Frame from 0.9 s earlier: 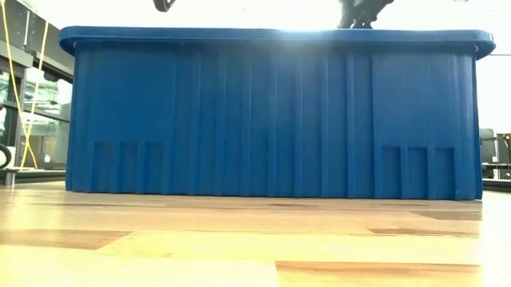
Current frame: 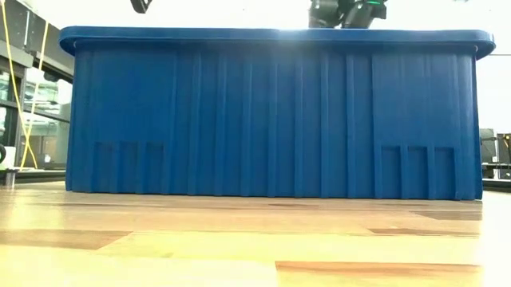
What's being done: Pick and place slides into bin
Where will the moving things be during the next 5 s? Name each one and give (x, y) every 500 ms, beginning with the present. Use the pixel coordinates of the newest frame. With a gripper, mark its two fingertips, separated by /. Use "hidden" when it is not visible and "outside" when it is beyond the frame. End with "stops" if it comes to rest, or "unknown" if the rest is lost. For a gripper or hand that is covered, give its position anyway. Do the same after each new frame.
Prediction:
right gripper: (321, 89)/(339, 91) (311, 94)/(328, 97) (301, 99)/(317, 102) (292, 100)/(308, 104) (283, 100)/(299, 105) (281, 97)/(303, 105) (315, 73)/(351, 76) outside outside outside (406, 0)/(423, 0)

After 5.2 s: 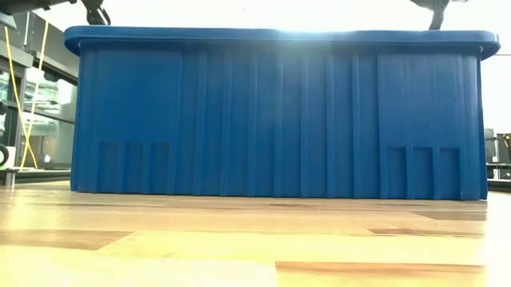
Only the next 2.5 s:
left gripper: outside outside outside outside (112, 0)/(89, 0) (124, 5)/(97, 0)
right gripper: (406, 0)/(423, 0) (404, 5)/(427, 0) (404, 10)/(430, 0) (401, 18)/(427, 0) (398, 27)/(409, 1) (399, 37)/(406, 10)

